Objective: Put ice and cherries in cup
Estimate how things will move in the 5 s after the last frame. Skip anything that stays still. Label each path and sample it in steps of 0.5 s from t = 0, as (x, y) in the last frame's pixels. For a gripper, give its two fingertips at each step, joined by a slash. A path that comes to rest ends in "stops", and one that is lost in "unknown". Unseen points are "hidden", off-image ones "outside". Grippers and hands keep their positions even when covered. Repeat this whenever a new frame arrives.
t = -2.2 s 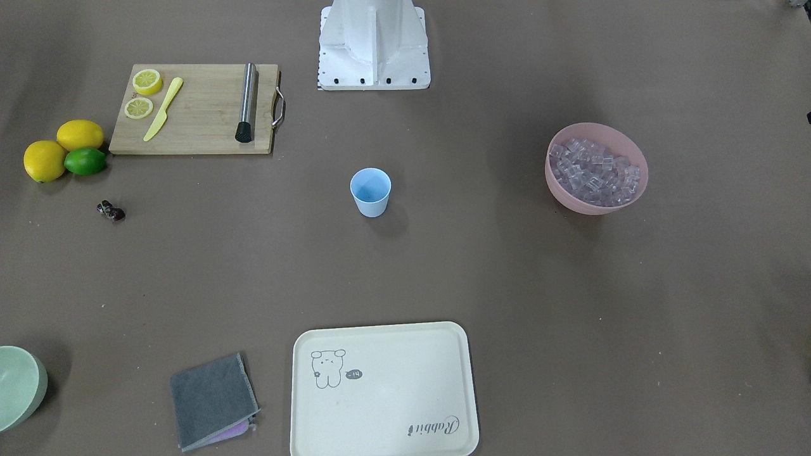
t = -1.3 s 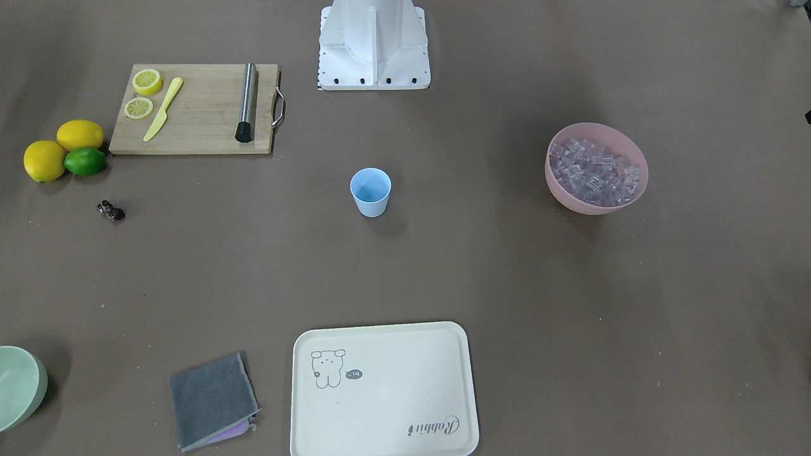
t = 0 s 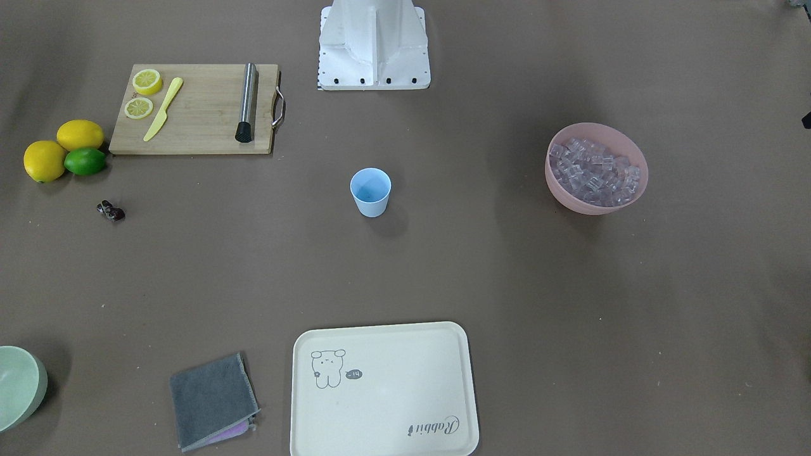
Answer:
robot's left gripper: outside/(806, 126) (810, 148)/(763, 138) (743, 155)/(698, 146) (657, 143)/(621, 137) (616, 143)/(585, 136) (600, 148)/(572, 141) (597, 149)/(571, 141) (595, 152)/(569, 144) (593, 153)/(570, 146) (592, 152)/(569, 145) (587, 151)/(567, 145)

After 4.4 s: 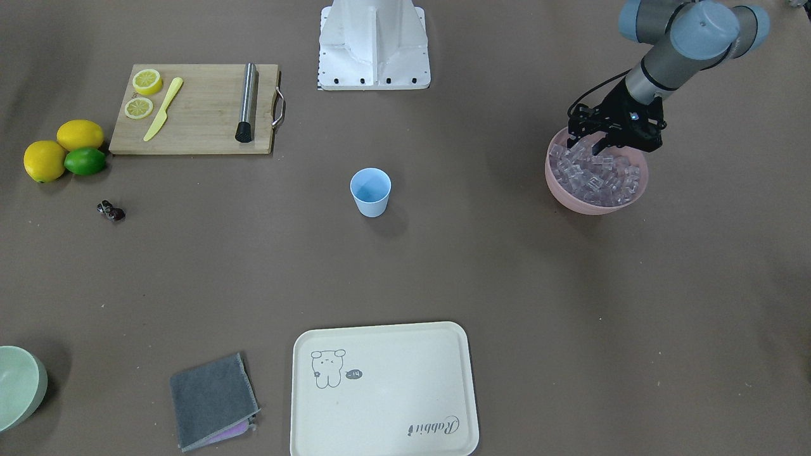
clear ice cube: (579, 151) (583, 146) (586, 141) (579, 138) (503, 144) (427, 150) (370, 158) (368, 172) hidden hidden hidden
robot's left gripper: (592, 152)/(569, 145) (587, 151)/(567, 145) (583, 148)/(572, 146) (593, 135)/(583, 131) (525, 134)/(515, 130) (409, 146)/(398, 142) (371, 163)/(359, 161) (371, 175)/(359, 172) (393, 185)/(367, 180) (507, 185)/(466, 172) (615, 157)/(573, 145)

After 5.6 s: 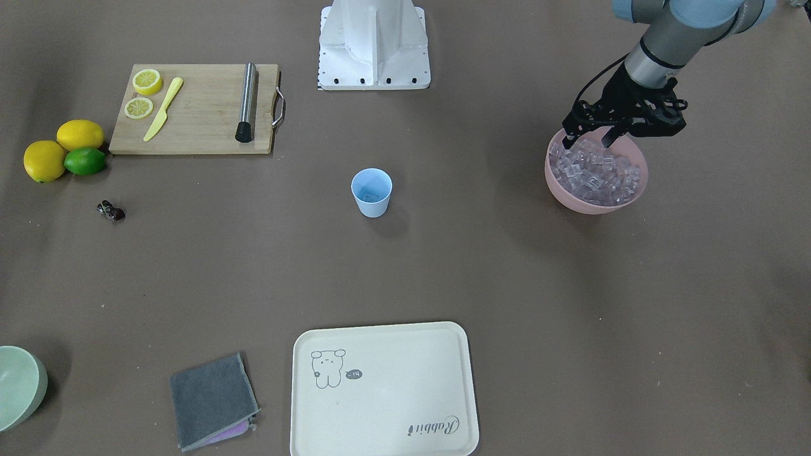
clear ice cube: (568, 167) (568, 167) (568, 167) (568, 167) (568, 162) (569, 157) (519, 152) (428, 148) (397, 165) (380, 187) (371, 198)
robot's left gripper: (603, 146)/(566, 147) (599, 156)/(565, 158) (590, 166)/(559, 168) (579, 168)/(552, 170) (571, 169)/(556, 170) (571, 162)/(560, 162) (552, 144)/(540, 143) (435, 142)/(422, 140) (380, 157)/(367, 155) (379, 167)/(364, 166) (408, 174)/(363, 167)

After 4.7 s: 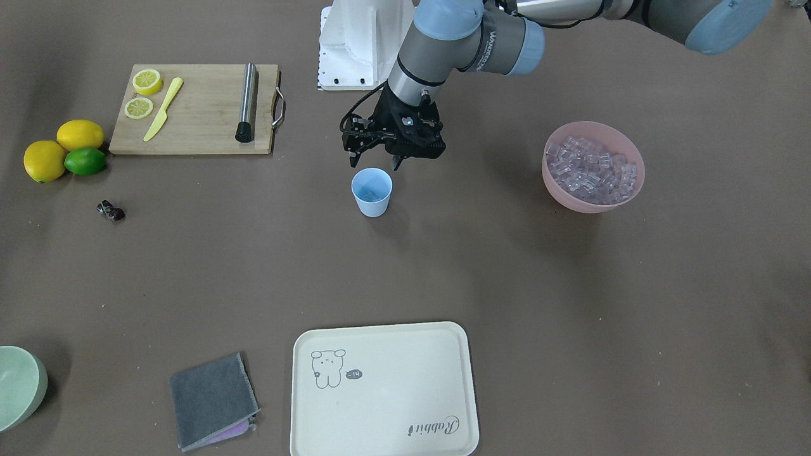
clear ice cube: (572, 177) (572, 177) (572, 177) (572, 177) (572, 177) (572, 177) (572, 177) (572, 177) (572, 177) (567, 176) (524, 168)
robot's left gripper: (387, 169)/(359, 166) (452, 183)/(407, 174) (564, 194)/(519, 178) (622, 189)/(577, 170) (622, 187)/(579, 169) (606, 186)/(566, 169) (599, 188)/(563, 172) (590, 189)/(559, 175) (581, 187)/(562, 178) (578, 179)/(566, 173) (570, 169)/(557, 163)

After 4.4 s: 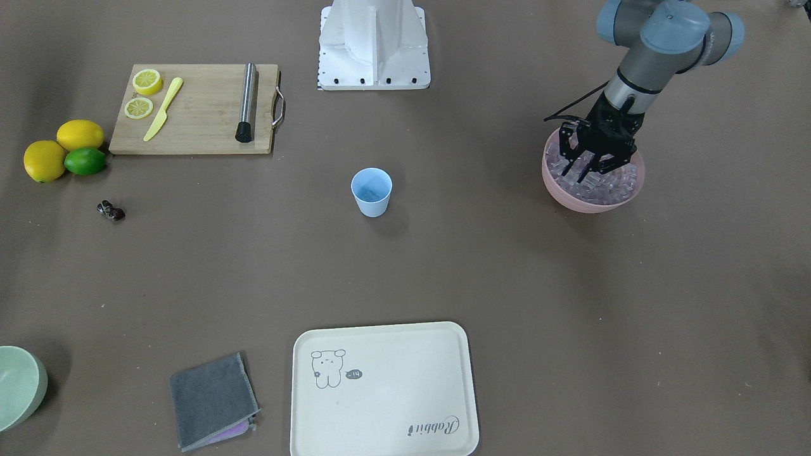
clear ice cube: (572, 177) (528, 169) (483, 166) (435, 178) (386, 190) (371, 194) stops
dark cherries: (110, 210) (110, 210) (110, 210) (110, 210) (110, 210) (110, 210) (110, 210) (112, 210) (114, 210) (125, 209) (202, 193)
robot's left gripper: (578, 181)/(565, 175) (574, 170)/(562, 163) (469, 161)/(456, 156) (392, 162)/(379, 158) (376, 172)/(362, 169) (392, 171)/(348, 159) (394, 163)/(348, 150) (394, 161)/(348, 149) (396, 157)/(349, 145) (399, 153)/(352, 141) (447, 149)/(399, 136)
robot's right gripper: outside outside outside (36, 160)/outside (79, 172)/(31, 192) (100, 188)/(52, 205) (107, 197)/(72, 208) (112, 198)/(86, 207) (113, 199)/(94, 205) (107, 202)/(106, 202) (145, 198)/(144, 198)

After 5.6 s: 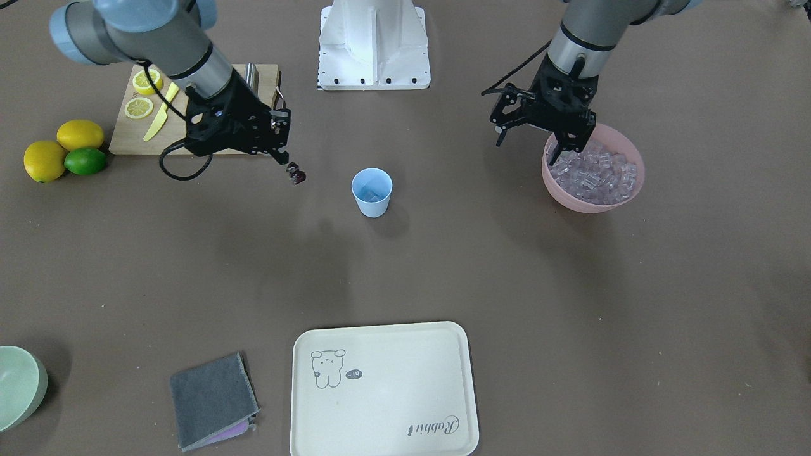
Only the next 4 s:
dark cherries: (295, 174) (324, 174) (354, 174) (378, 175) (373, 183) (367, 191) stops
robot's left gripper: (547, 162)/(500, 145) (580, 179)/(534, 160) (581, 179)/(536, 160) (581, 179)/(536, 160) (581, 179)/(536, 160) (619, 184)/(573, 167) (741, 174)/(692, 158) outside/(778, 137) outside/(798, 133)
robot's right gripper: (283, 162)/(282, 163) (343, 146)/(342, 146) (361, 150)/(360, 150) (373, 161)/(371, 161) (375, 174)/(361, 176) (327, 175)/(280, 183) (154, 181)/(101, 195) outside outside

